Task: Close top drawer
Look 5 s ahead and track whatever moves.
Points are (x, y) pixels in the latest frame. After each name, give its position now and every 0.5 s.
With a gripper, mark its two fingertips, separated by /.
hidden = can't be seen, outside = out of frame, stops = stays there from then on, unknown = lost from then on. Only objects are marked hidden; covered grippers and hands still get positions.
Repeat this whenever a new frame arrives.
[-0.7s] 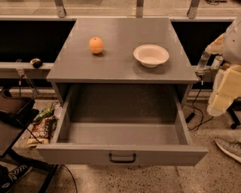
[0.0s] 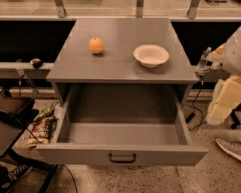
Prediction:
grey top drawer: (122, 126) (122, 126) (122, 126) (122, 126) (122, 126) (122, 125) (122, 123) (122, 122) (122, 119) (122, 115) (122, 113)
robot gripper with yellow fingers: (207, 58)/(211, 123) (198, 99)/(194, 138) (186, 144)/(184, 160) (179, 178)/(180, 181) (180, 187)/(180, 191) (173, 176)/(173, 180) (167, 165)/(167, 168) (162, 157)/(162, 160) (161, 153)/(160, 156) (159, 147)/(159, 150) (158, 142)/(157, 145)

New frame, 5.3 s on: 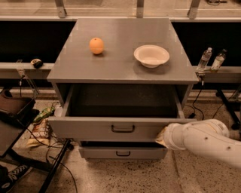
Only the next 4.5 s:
grey top drawer: (122, 111) (122, 107) (122, 105) (122, 104) (122, 102) (122, 102) (122, 101) stops
robot gripper with yellow fingers: (156, 138)/(156, 141) (156, 134)/(155, 137) (154, 130)/(154, 133) (153, 127)/(152, 129) (153, 124)/(152, 127) (153, 124)/(151, 128) (155, 119)/(151, 138) (156, 115)/(150, 146) (156, 115)/(150, 141) (157, 124)/(154, 135)

